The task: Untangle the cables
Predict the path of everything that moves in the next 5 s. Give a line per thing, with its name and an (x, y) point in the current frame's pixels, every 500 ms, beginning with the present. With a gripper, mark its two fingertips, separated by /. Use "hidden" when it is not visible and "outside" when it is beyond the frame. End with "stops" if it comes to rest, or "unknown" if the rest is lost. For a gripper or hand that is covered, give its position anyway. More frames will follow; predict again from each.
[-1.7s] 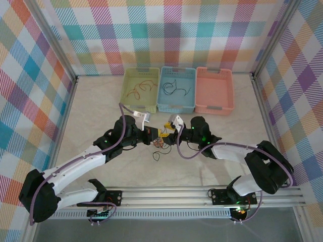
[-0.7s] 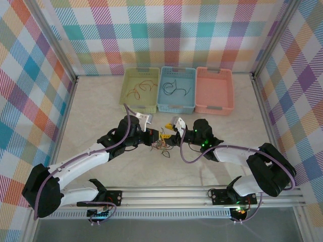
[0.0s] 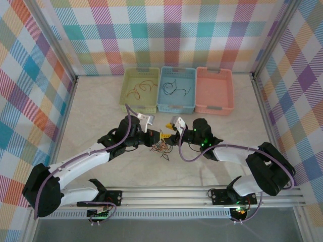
green cable: (158, 145) (158, 145) (155, 148) (159, 151) (160, 144) (159, 142) (159, 142) (159, 142) (162, 143) stops
black cable: (161, 145) (161, 146) (158, 148) (163, 152) (162, 146) (161, 144) (160, 143) (161, 143) (164, 144) stops
robot's left gripper: (161, 135)/(161, 135) (161, 135)/(161, 135) (163, 135)/(163, 135) (167, 135)/(167, 135) (163, 133)/(163, 133) (166, 129)/(166, 129) (170, 131)/(170, 131) (170, 131)/(170, 131) (167, 130)/(167, 130) (169, 132)/(169, 132) (177, 132)/(177, 132)

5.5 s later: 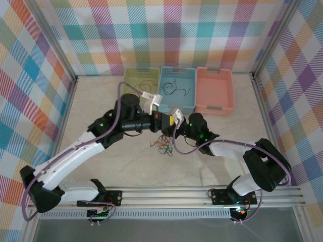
black cable: (168, 146) (160, 143) (158, 143) (158, 143) (158, 142) (161, 141) (160, 140) (160, 140) (160, 140) (160, 139) (165, 130)
green cable: (164, 147) (148, 147) (148, 147) (148, 147) (149, 147) (153, 144) (155, 142) (155, 141) (155, 141) (154, 140) (145, 135)
orange cable: (161, 143) (145, 144) (144, 146) (144, 145) (147, 143) (152, 137) (153, 135) (153, 135) (153, 135) (151, 135) (143, 130)
black cable: (165, 144) (149, 145) (148, 145) (148, 144) (150, 143) (154, 140) (155, 137) (155, 137) (155, 137) (155, 137) (146, 132)
robot's left gripper: (173, 119)/(173, 119) (157, 109)/(157, 109) (137, 134)/(144, 133) (130, 136)/(137, 133) (131, 136)/(139, 133) (133, 138)/(143, 133) (139, 143)/(149, 136) (144, 146)/(152, 142) (150, 143)/(155, 140) (153, 140)/(153, 140) (139, 137)/(139, 137)
robot's right gripper: (160, 125)/(166, 118) (162, 128)/(168, 121) (158, 132)/(163, 125) (151, 141)/(155, 133) (154, 138)/(154, 138) (159, 135)/(159, 134) (159, 133)/(159, 132) (159, 132)/(159, 131) (159, 132)/(159, 131) (159, 132)/(159, 131) (170, 121)/(171, 121)

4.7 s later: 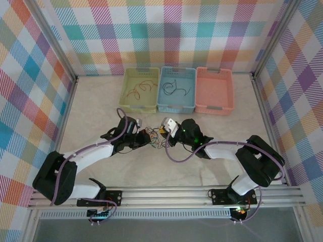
black cable: (160, 139) (169, 124) (184, 126) (184, 125) (179, 122) (177, 122) (174, 94) (175, 90) (177, 92) stops
green cable: (153, 139) (139, 133) (121, 132) (123, 132) (145, 131) (155, 128) (156, 128) (156, 128) (159, 128) stops
orange cable: (150, 135) (137, 127) (126, 128) (122, 130) (143, 130) (153, 127) (154, 126) (154, 126) (157, 126) stops
black cable: (154, 137) (141, 129) (127, 128) (124, 131) (148, 132) (156, 127) (156, 126) (156, 126) (159, 126) stops
robot's left gripper: (151, 140)/(151, 140) (128, 137)/(128, 137) (106, 134)/(106, 134) (118, 132)/(118, 132) (143, 130)/(143, 130) (153, 129)/(153, 129) (152, 128)/(152, 128) (152, 128)/(152, 128) (153, 128)/(153, 128) (155, 130)/(155, 130) (157, 126)/(157, 126)
robot's right gripper: (160, 130)/(161, 130) (181, 118)/(181, 118) (195, 117)/(195, 117) (192, 117)/(192, 117) (186, 117)/(186, 117) (183, 116)/(184, 115) (182, 90)/(183, 90) (176, 80)/(180, 79) (176, 93)/(184, 91) (163, 128)/(168, 121) (163, 129)/(169, 123)

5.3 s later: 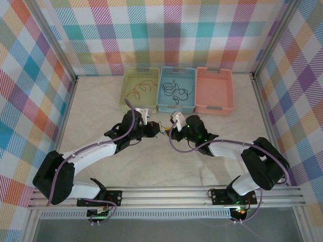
green cable: (158, 130) (159, 130) (160, 131) (161, 132) (161, 132) (162, 131) (162, 131) (164, 133) (169, 134) (167, 126) (163, 120)
orange cable: (156, 128) (156, 129) (157, 129) (157, 130) (157, 131) (159, 129) (160, 129) (162, 129) (165, 126) (175, 121) (189, 122)
black cable: (159, 129) (159, 130) (159, 132) (159, 134) (160, 135) (163, 134) (163, 133) (165, 132) (169, 128) (177, 122) (190, 121)
robot's left gripper: (160, 127)/(161, 127) (162, 127)/(162, 127) (161, 128)/(162, 128) (162, 129)/(162, 129) (162, 128)/(162, 128) (161, 128)/(161, 128) (160, 127)/(160, 127) (164, 131)/(164, 131) (166, 134)/(166, 134) (160, 129)/(160, 129) (135, 123)/(135, 123)
robot's right gripper: (166, 129)/(171, 123) (166, 128)/(172, 123) (168, 127)/(169, 126) (168, 128)/(168, 127) (168, 129)/(173, 123) (172, 124)/(177, 120) (170, 128)/(176, 123) (166, 130)/(172, 124) (171, 123)/(173, 121) (184, 117)/(184, 117) (199, 118)/(199, 118)

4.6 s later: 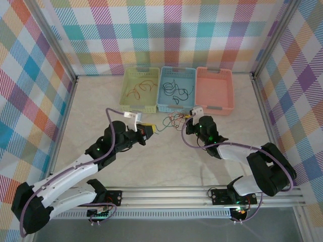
green cable: (167, 124) (161, 119) (160, 119) (155, 119) (152, 118) (159, 113) (156, 108) (150, 109) (159, 111) (167, 115) (169, 120)
orange cable: (178, 120) (192, 123) (193, 121) (190, 119) (183, 117) (182, 118) (174, 122) (153, 131) (163, 138) (171, 136) (176, 143)
black cable: (179, 120) (193, 121) (193, 119) (189, 116) (183, 113) (185, 112) (177, 119) (156, 130) (165, 136) (172, 134) (176, 140)
robot's left gripper: (154, 126)/(154, 126) (131, 123)/(131, 123) (127, 123)/(127, 123) (118, 120)/(118, 120) (113, 123)/(113, 123) (129, 112)/(129, 112) (126, 96)/(127, 96) (117, 79)/(117, 79) (140, 95)/(141, 95) (152, 102)/(152, 102) (157, 106)/(157, 106)
robot's right gripper: (188, 116)/(188, 116) (201, 118)/(201, 118) (202, 118)/(202, 118) (197, 116)/(197, 116) (192, 113)/(192, 113) (190, 117)/(199, 116) (185, 120)/(195, 118) (183, 124)/(192, 122) (170, 127)/(178, 120) (169, 126)/(177, 117) (168, 126)/(175, 119)

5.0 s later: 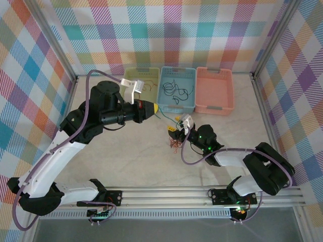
green cable: (169, 120) (166, 114) (150, 103) (135, 92) (145, 104) (164, 110) (160, 120) (155, 129) (152, 138) (160, 134) (162, 139)
orange cable: (176, 143) (178, 139) (175, 131) (168, 137) (165, 139) stops
black cable: (176, 140) (178, 136) (175, 130) (173, 138) (172, 142) stops
robot's left gripper: (157, 106)/(157, 106) (151, 99)/(151, 99) (122, 81)/(122, 81) (64, 77)/(64, 77) (133, 95)/(133, 95) (145, 104)/(145, 104) (151, 111)/(151, 111) (153, 110)/(153, 110) (152, 109)/(152, 109) stops
robot's right gripper: (168, 126)/(175, 119) (170, 123)/(172, 121) (167, 118)/(169, 116) (170, 124)/(173, 122) (171, 121)/(177, 115) (171, 127)/(178, 114) (164, 126)/(168, 115) (163, 130)/(164, 123) (163, 140)/(163, 129) (163, 145)/(162, 133) (163, 136)/(163, 136)

